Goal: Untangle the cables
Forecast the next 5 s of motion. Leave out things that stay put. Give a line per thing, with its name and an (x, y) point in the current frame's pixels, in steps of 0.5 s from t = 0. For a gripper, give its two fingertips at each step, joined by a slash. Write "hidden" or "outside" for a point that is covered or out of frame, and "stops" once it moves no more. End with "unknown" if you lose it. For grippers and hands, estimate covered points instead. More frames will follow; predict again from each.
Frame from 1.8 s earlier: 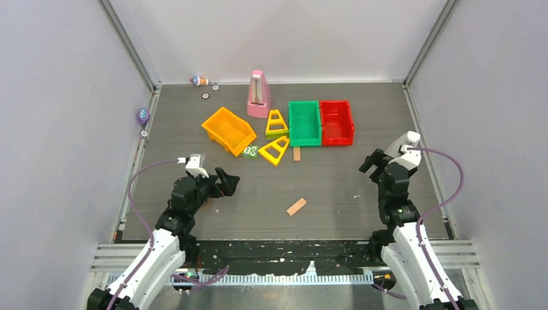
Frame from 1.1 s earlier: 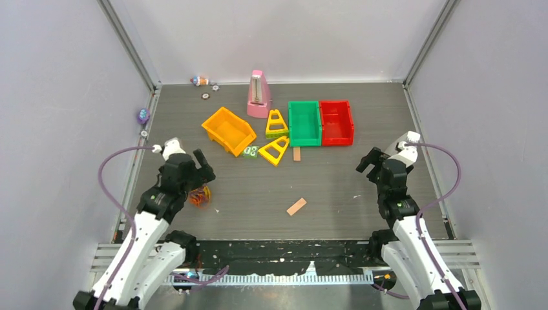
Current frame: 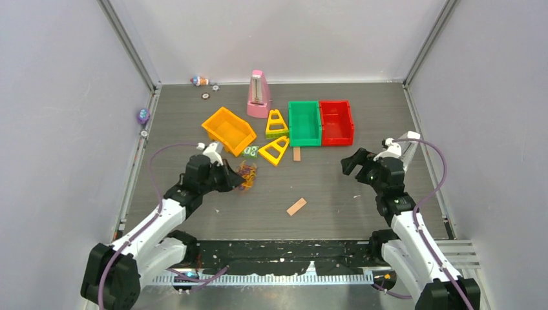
yellow cable tangle: (247, 176) (270, 168) (277, 170) (284, 174) (291, 179) (294, 180) (295, 181) (301, 177) (323, 171) (343, 170) (341, 171)
dark purple cable: (245, 174) (269, 165) (275, 168) (283, 172) (290, 175) (293, 175) (294, 175) (295, 173) (292, 166) (283, 169) (290, 169)
orange cable: (246, 176) (270, 168) (277, 169) (284, 173) (291, 176) (294, 176) (296, 176) (300, 174) (319, 169) (339, 167) (341, 166)
robot's left gripper: (242, 179)/(243, 179) (266, 169)/(266, 169) (271, 169)/(271, 169) (279, 174)/(279, 174) (287, 180)/(288, 181) (281, 173)/(286, 177) (281, 172)/(289, 176) (285, 177)/(286, 177) (246, 164)/(247, 164) (203, 170)/(203, 170) (210, 168)/(212, 167)
robot's right gripper: (343, 161)/(363, 167) (324, 167)/(345, 171) (311, 176)/(328, 173) (296, 185)/(308, 176) (297, 181)/(302, 176) (302, 179)/(302, 178) (301, 179)/(302, 179) (305, 176)/(306, 176) (333, 169)/(334, 169) (357, 167)/(358, 167) (359, 169)/(360, 169)

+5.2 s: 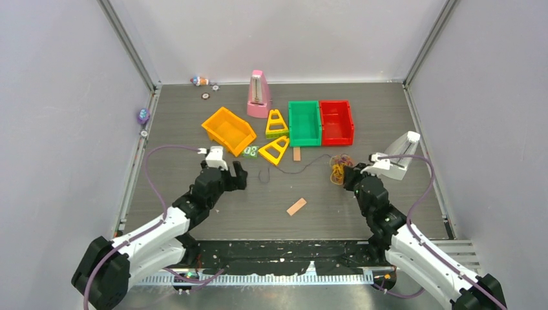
yellow cable tangle: (340, 171) (313, 160) (299, 171) (296, 175) (298, 173) (330, 165) (367, 174) (355, 170) (327, 177) (322, 179) (321, 178)
dark purple cable: (293, 169) (282, 173) (279, 179) (281, 181) (282, 180) (266, 179) (246, 171) (243, 169) (239, 175) stops
orange cable: (341, 165) (310, 156) (296, 165) (294, 169) (296, 168) (325, 163) (363, 172) (355, 165) (327, 174) (323, 175) (322, 175)
robot's left gripper: (225, 170)/(246, 170) (255, 163)/(272, 177) (262, 166)/(276, 182) (269, 167)/(280, 178) (282, 177)/(283, 178) (257, 162)/(257, 162) (218, 164)/(219, 164) (216, 166)/(217, 166) (215, 164)/(241, 162) (220, 177)/(245, 177) (208, 180)/(231, 173)
robot's right gripper: (346, 167)/(347, 168) (320, 158)/(321, 157) (305, 160)/(306, 159) (303, 164)/(303, 164) (304, 162)/(304, 162) (345, 158)/(346, 158) (382, 170)/(383, 171) (368, 166)/(369, 167) (330, 167)/(331, 167) (325, 170)/(326, 170) (325, 169)/(326, 169)

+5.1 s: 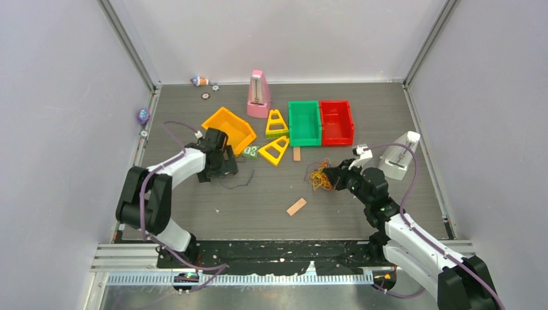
dark purple cable: (237, 179) (238, 178) (237, 163) (233, 121) (231, 126) (233, 129) (231, 130) (229, 125) (229, 123) (229, 125) (225, 131)
robot's left gripper: (210, 179)/(233, 173) (223, 171)/(225, 170) (221, 161)/(222, 161) (218, 109)/(219, 109) (218, 105)/(218, 105) (219, 120)/(220, 120) (206, 128)/(225, 127) (217, 114)/(236, 113) (231, 110)/(245, 112) (239, 115)/(244, 117) (235, 116)/(235, 116)

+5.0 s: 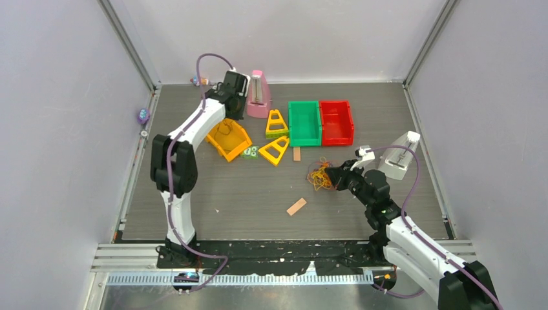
yellow cable tangle: (320, 177) (320, 177) (320, 177) (320, 177) (320, 179) (320, 179) (320, 178) (305, 190) (286, 204) (274, 213) (274, 214)
dark purple cable: (225, 131) (221, 134) (211, 149) (211, 156) (211, 156) hidden hidden hidden hidden (207, 140) (207, 139)
orange cable: (322, 175) (322, 175) (322, 175) (322, 175) (321, 176) (321, 176) (321, 176) (305, 186) (286, 199) (274, 208) (275, 208)
orange bin: (226, 136) (223, 138) (211, 146) (208, 152) (208, 152) (208, 149) (207, 143) stops
robot's left gripper: (235, 116)/(236, 116) (226, 124)/(227, 124) (202, 151)/(204, 150) (198, 145)/(221, 137) (205, 162)/(228, 156) (219, 172)/(241, 169) (225, 156)/(246, 153) (238, 165)/(260, 168) (255, 172)/(272, 182) (265, 175)/(280, 185) (256, 187)/(271, 196)
robot's right gripper: (326, 169)/(327, 169) (326, 169)/(327, 169) (326, 169)/(327, 169) (326, 169)/(327, 169) (324, 171)/(325, 171) (325, 171)/(326, 171) (326, 170)/(326, 170) (321, 171)/(321, 171) (296, 176)/(313, 168) (305, 185)/(319, 181) (287, 197)/(297, 192)

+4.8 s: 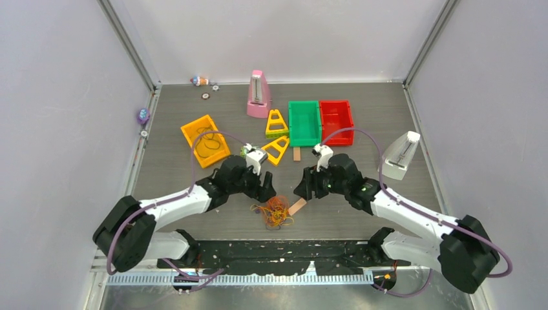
yellow cable tangle: (274, 213) (275, 214) (276, 211) (277, 200) (274, 198) (272, 202) (276, 203) (278, 204) (284, 199) (289, 196) (289, 196)
orange cable: (275, 208) (275, 208) (277, 202) (287, 188) (300, 184) (300, 187) (301, 198) (301, 202) (301, 202) (298, 206) (295, 207)
robot's left gripper: (261, 183)/(276, 192) (253, 188)/(269, 197) (264, 196)/(275, 202) (264, 196)/(265, 196) (240, 186)/(240, 187) (233, 183)/(245, 185) (252, 193)/(268, 201) (257, 193)/(273, 202) (257, 194)/(272, 203) (262, 194)/(278, 206) (267, 188)/(280, 205)
robot's right gripper: (295, 192)/(306, 187) (282, 201)/(285, 200) (281, 187)/(281, 187) (316, 157)/(317, 157) (382, 144)/(383, 144) (353, 160)/(377, 160) (299, 194)/(319, 181) (292, 202)/(306, 187) (295, 190)/(295, 189) (297, 188)/(297, 187) (292, 190)/(292, 189)

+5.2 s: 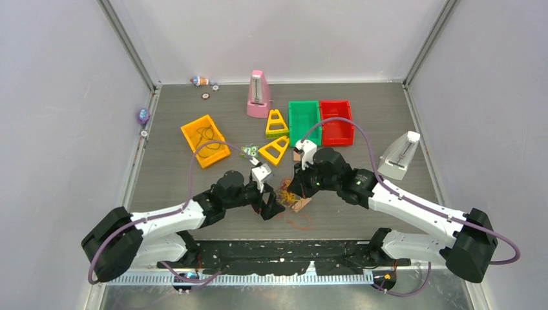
yellow cable tangle: (289, 196) (276, 189) (248, 175) (227, 171) (242, 172) (247, 173) stops
orange cable: (294, 207) (288, 198) (305, 175) (366, 177) (344, 148) (332, 122) (335, 122) (336, 122) (337, 117) (339, 111) (335, 124)
robot's left gripper: (273, 190)/(285, 207) (275, 183)/(276, 184) (234, 169)/(235, 169) (218, 173)/(219, 173) (232, 172)/(233, 172) (236, 173)/(237, 173) stops
robot's right gripper: (289, 189)/(289, 189) (295, 179)/(296, 179) (350, 163)/(351, 163) (376, 154)/(377, 155) (358, 124)/(359, 124) (352, 94)/(353, 94) (349, 86)/(350, 86) (351, 92)/(352, 92) (352, 83)/(353, 83) (356, 76)/(357, 76) (355, 96)/(356, 96)

